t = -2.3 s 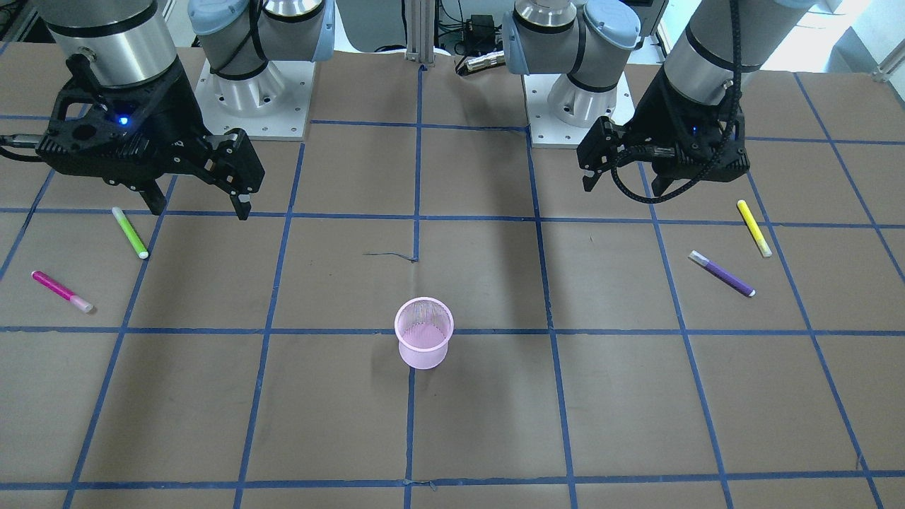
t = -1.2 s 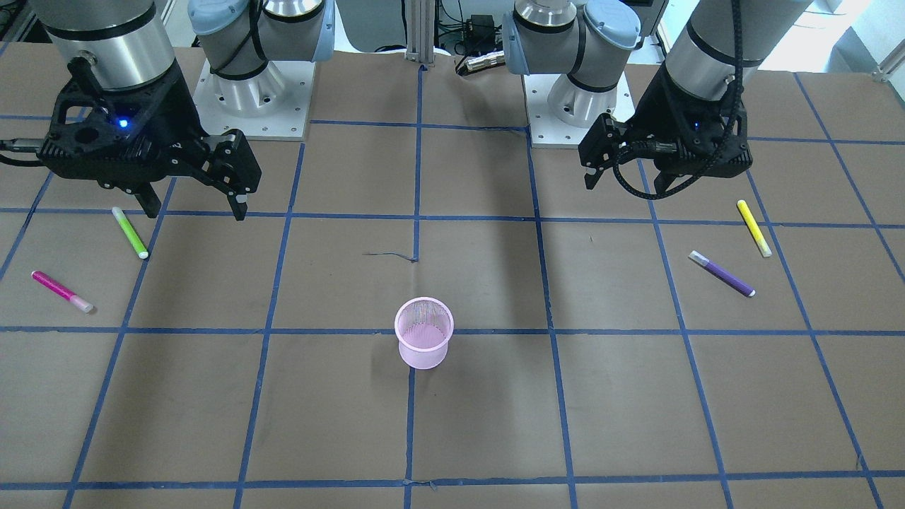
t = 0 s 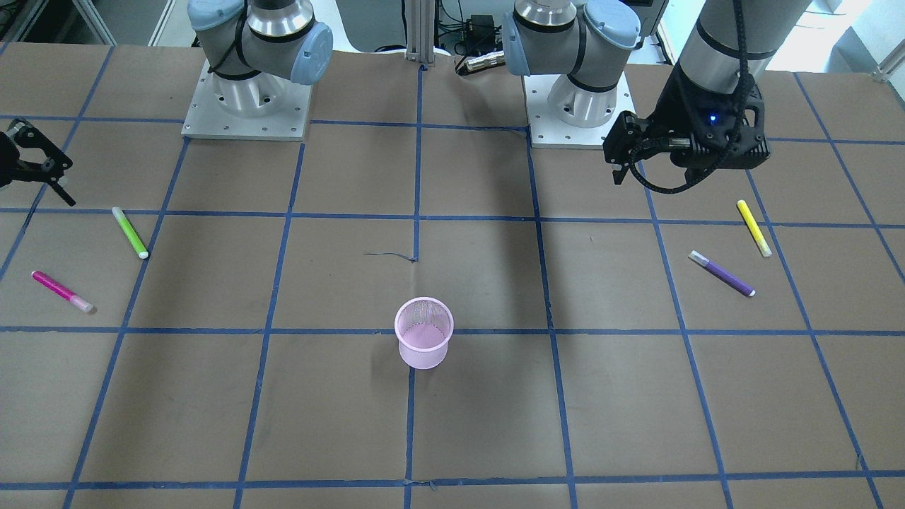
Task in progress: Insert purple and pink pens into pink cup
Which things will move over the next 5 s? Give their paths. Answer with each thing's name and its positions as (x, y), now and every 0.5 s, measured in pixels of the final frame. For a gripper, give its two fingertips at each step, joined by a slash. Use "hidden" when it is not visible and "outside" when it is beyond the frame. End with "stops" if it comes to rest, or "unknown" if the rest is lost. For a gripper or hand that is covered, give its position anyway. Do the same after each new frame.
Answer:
pink pen: (62, 291) (62, 291) (62, 291) (62, 291) (62, 291) (62, 291) (62, 291) (58, 290) (46, 286) (51, 279) (123, 258)
robot's left gripper: (683, 182)/(617, 181) (702, 201)/(640, 202) (747, 207)/(690, 211) (799, 203)/(750, 212) (820, 216)/(779, 229) (793, 233)/(758, 248) (788, 249)/(753, 266) (772, 259)/(746, 284) (782, 272)/(759, 300) (765, 273)/(745, 302) (756, 273)/(736, 301)
robot's right gripper: (69, 204)/outside (41, 194)/outside (41, 225)/outside (49, 246)/(13, 289) (57, 256)/(26, 294) (59, 266)/(35, 295) (61, 271)/(43, 294) (60, 277)/(50, 290) (48, 278)/(41, 286) (18, 271)/(9, 280) (51, 245)/(43, 254)

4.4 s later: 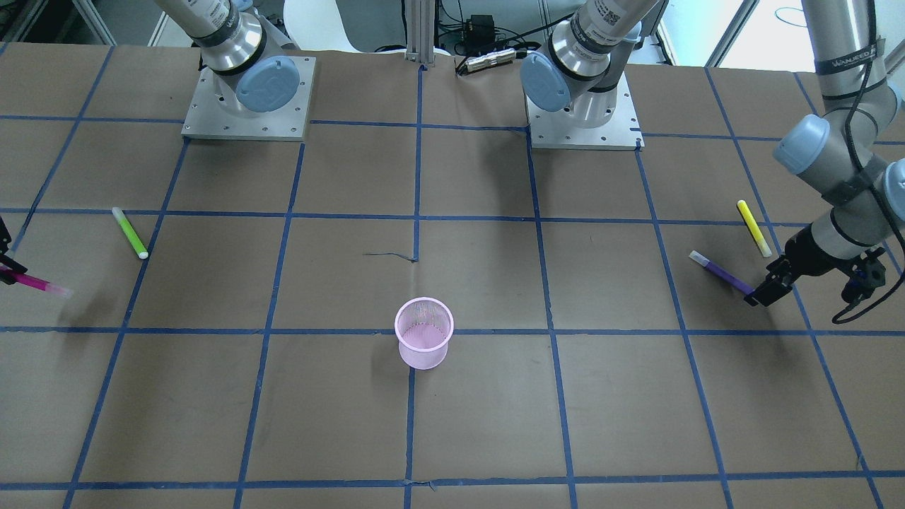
pink pen: (37, 283) (108, 262) (180, 242) (279, 239) (362, 255) (388, 272) (403, 284) (409, 305) (417, 333) stops
purple pen: (721, 274) (721, 274) (721, 274) (723, 274) (727, 276) (736, 283) (725, 292) (695, 300) (660, 306) (614, 309) (554, 308)
robot's left gripper: (769, 273)/(749, 302) (757, 273)/(736, 301) (756, 276)/(736, 302) (748, 281)/(732, 300) (741, 289)/(734, 296) (755, 298)/(748, 304) (753, 319)/(743, 326) (727, 324)/(714, 332) (680, 327)/(668, 336) (653, 332)/(642, 341) (595, 336)/(584, 345)
robot's right gripper: (22, 273)/(14, 281) (36, 251)/(28, 260) (130, 224)/(122, 234) (263, 214)/(256, 224) (361, 239)/(355, 247) (391, 257)/(387, 266) (393, 267)/(390, 275) (401, 274)/(398, 283) (416, 264)/(403, 299) (393, 263)/(365, 308) (306, 256)/(245, 299)

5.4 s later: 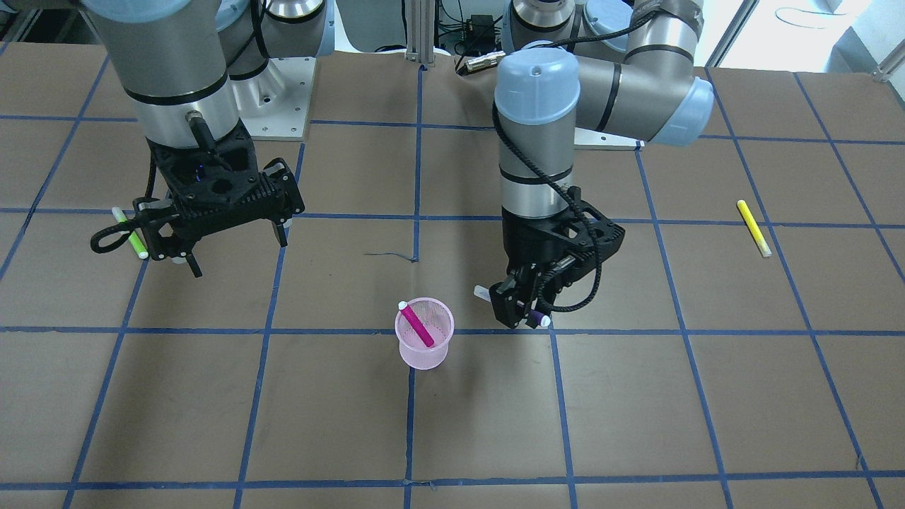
purple pen: (511, 307) (487, 314) (463, 321) (444, 326) (438, 326) (426, 338) stops
robot's left gripper: (543, 323)/(532, 332) (506, 325)/(494, 334) (493, 342)/(481, 351) (476, 340)/(464, 349) (469, 336)/(457, 344) (464, 331)/(446, 344) (467, 314)/(422, 344) (511, 315)/(465, 344) (563, 277)/(509, 297) (616, 237)/(557, 243) (645, 214)/(583, 212)
robot's right gripper: (279, 241)/(202, 268) (279, 209)/(208, 221) (285, 198)/(208, 201) stops

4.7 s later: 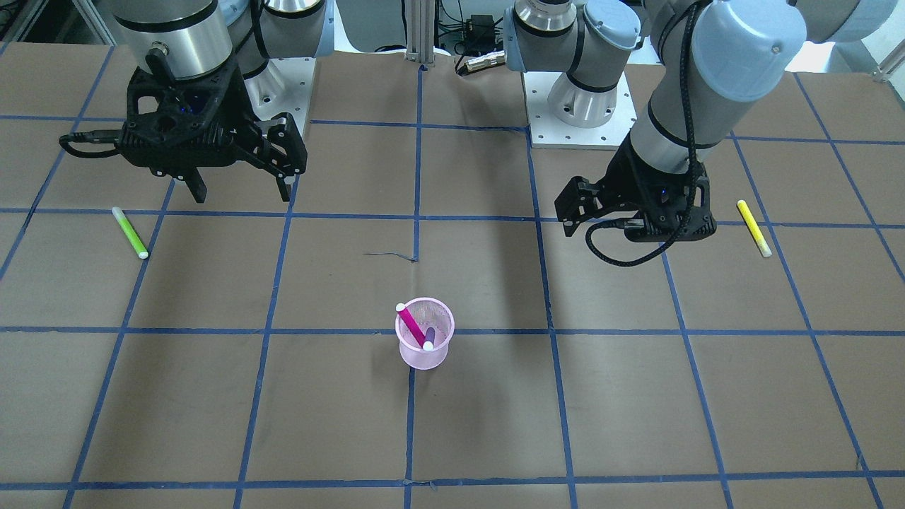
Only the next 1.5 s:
robot's left gripper: (631, 229)/(570, 230) (647, 204)/(585, 202) (662, 199)/(600, 196) (658, 194)/(596, 192)

